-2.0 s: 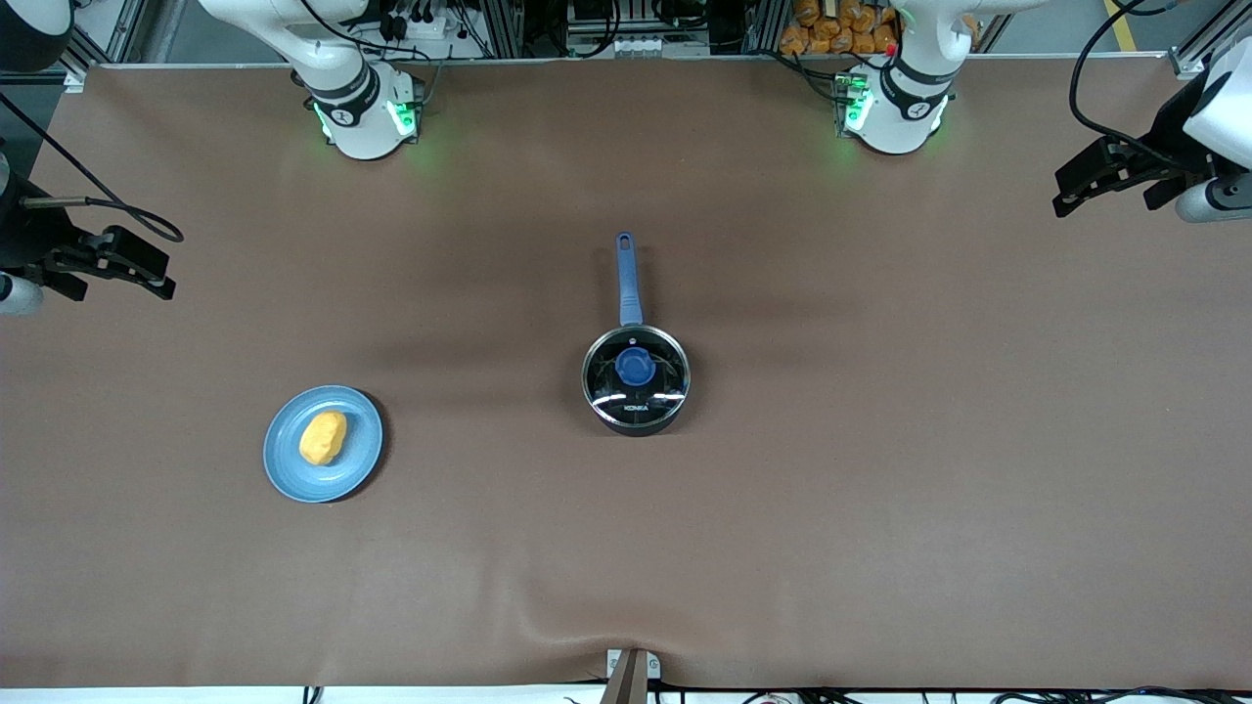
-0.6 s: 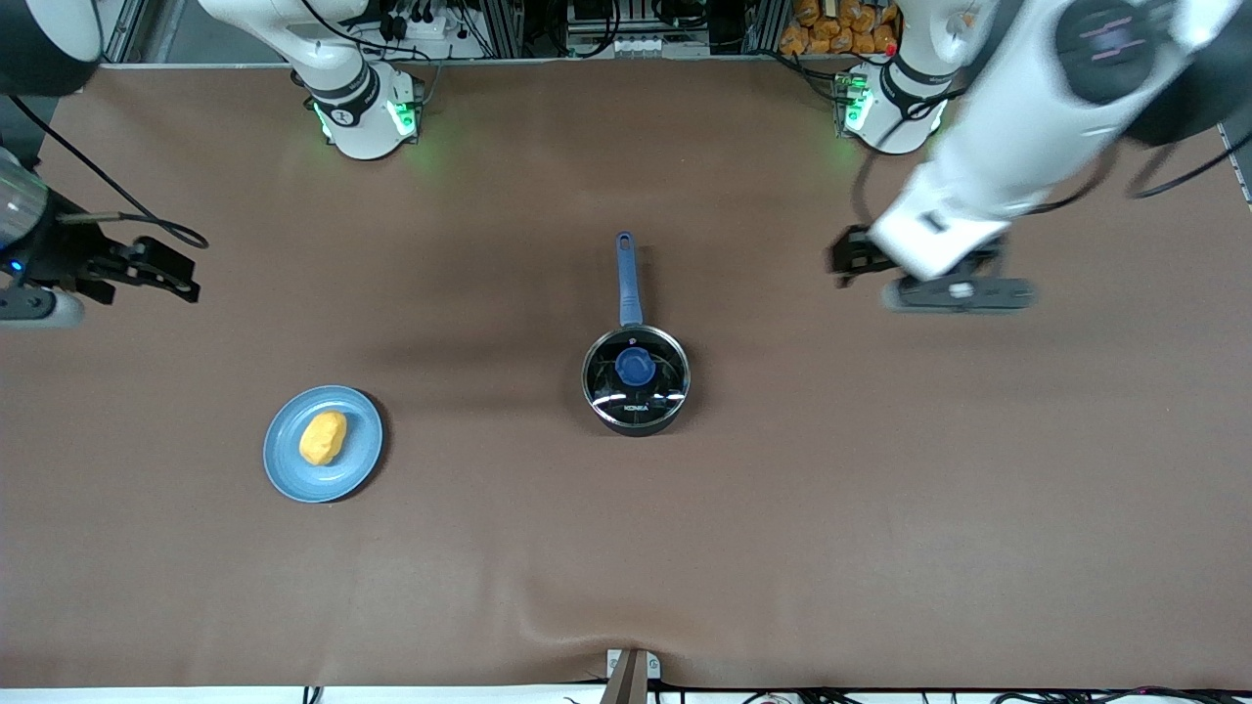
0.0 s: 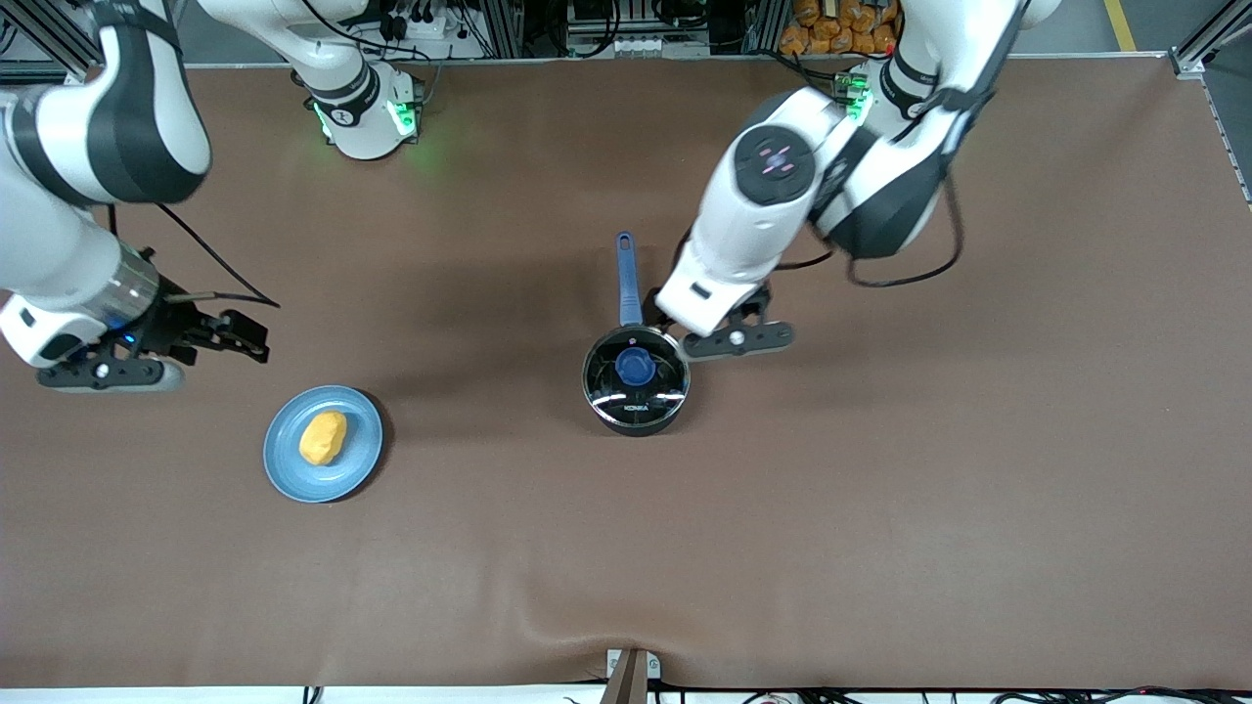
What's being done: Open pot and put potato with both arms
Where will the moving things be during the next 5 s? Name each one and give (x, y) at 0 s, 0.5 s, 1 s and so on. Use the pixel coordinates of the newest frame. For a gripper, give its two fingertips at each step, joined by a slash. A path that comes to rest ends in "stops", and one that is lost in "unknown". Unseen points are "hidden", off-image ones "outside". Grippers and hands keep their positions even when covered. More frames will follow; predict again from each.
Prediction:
yellow potato: (323, 436) (323, 436) (323, 436) (323, 436) (326, 438) (327, 434) (338, 424) (384, 415) (499, 393) hidden (622, 381)
glass lid with blue knob: (636, 377) (636, 377) (636, 377) (636, 377) (636, 377) (634, 377) (664, 382) (733, 383) (847, 381) (891, 383) (902, 395)
robot's left gripper: (662, 331)/(724, 323) (621, 372)/(674, 351) (607, 383)/(657, 360) (608, 385)/(657, 363) (613, 385)/(653, 367) (617, 384)/(649, 371) (610, 388)/(644, 376) (698, 391)/(738, 378) (835, 387)/(877, 380) (885, 392)/(923, 382) (894, 403)/(927, 394)
robot's right gripper: (197, 359)/(263, 357) (228, 415)/(287, 417) (265, 449)/(317, 452) (293, 444)/(340, 451) (306, 443)/(343, 449) (316, 445)/(344, 448) (300, 440)/(331, 441) (357, 430)/(391, 428) (476, 401)/(512, 403) (568, 387)/(602, 390) (604, 384)/(636, 385)

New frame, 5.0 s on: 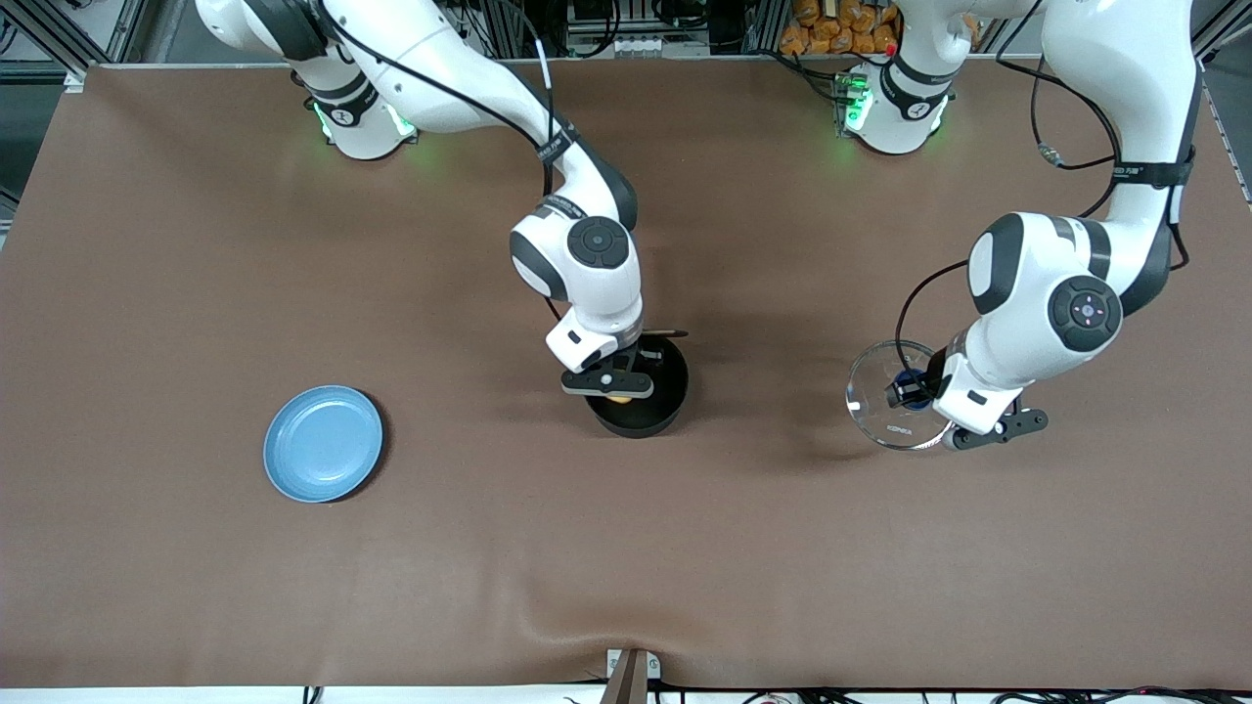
glass lid with blue knob: (902, 395) (916, 388) stops
robot's left gripper: (894, 403)/(927, 394) (909, 391)/(941, 386) (920, 383)/(952, 381) (921, 380)/(952, 377) (919, 393)/(964, 389) (981, 391)/(1043, 387) (1059, 279)/(1136, 274) (1070, 214)/(1149, 207) (1081, 199)/(1163, 192) (1075, 199)/(1157, 191) (1062, 199)/(1143, 192)
robot's right gripper: (604, 384)/(636, 385) (613, 398)/(643, 399) (607, 403)/(646, 405) (578, 396)/(633, 402) (432, 315)/(503, 323) (255, 261)/(337, 266) (103, 299)/(185, 292) (84, 300)/(164, 294) (83, 302)/(162, 297) (92, 291)/(169, 292) (73, 312)/(156, 311)

